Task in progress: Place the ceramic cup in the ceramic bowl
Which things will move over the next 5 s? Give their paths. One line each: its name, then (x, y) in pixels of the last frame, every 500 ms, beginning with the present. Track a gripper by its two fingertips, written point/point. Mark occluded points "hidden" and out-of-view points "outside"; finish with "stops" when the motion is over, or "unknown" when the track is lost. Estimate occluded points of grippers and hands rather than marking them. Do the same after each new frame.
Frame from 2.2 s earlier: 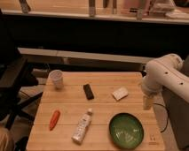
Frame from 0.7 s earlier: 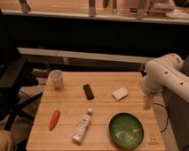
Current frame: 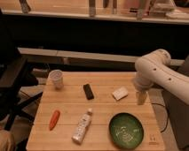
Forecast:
robot's right gripper: (138, 103)/(131, 82) (133, 99)/(125, 79) (125, 96)/(116, 77) (119, 94)/(108, 76) (114, 92)/(102, 74) (111, 91)/(98, 74) (105, 89)/(91, 73) (101, 87)/(87, 71) (96, 84)/(82, 69) (91, 82)/(77, 67) (89, 80)/(75, 66)

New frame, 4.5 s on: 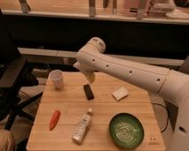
robot's right gripper: (91, 82)/(77, 67) (89, 80)/(75, 66) (88, 79)/(73, 66) (85, 79)/(70, 66) (82, 79)/(66, 66) (80, 79)/(64, 67) (77, 80)/(61, 70) (75, 82)/(59, 72) (74, 83)/(58, 74) (74, 85)/(58, 76) (74, 86)/(59, 78)

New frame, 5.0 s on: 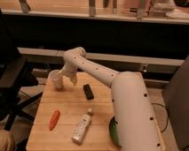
robot's right gripper: (74, 86)/(59, 78) (73, 86)/(58, 79) (73, 87)/(57, 80) (72, 87)/(56, 80) (73, 87)/(57, 80) (72, 87)/(56, 81) (72, 87)/(57, 81) (72, 86)/(58, 82) (73, 87)/(57, 81) (72, 86)/(58, 81) (72, 86)/(60, 82)

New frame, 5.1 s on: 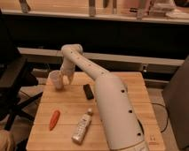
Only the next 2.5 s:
pale cup: (56, 80) (59, 81) (62, 81) (64, 82) (67, 82) (70, 82)
robot's right gripper: (71, 86)/(60, 82) (70, 85)/(63, 83) (68, 84)/(66, 83) (72, 83)/(69, 82) (76, 84)/(71, 82) (77, 83)/(76, 82)

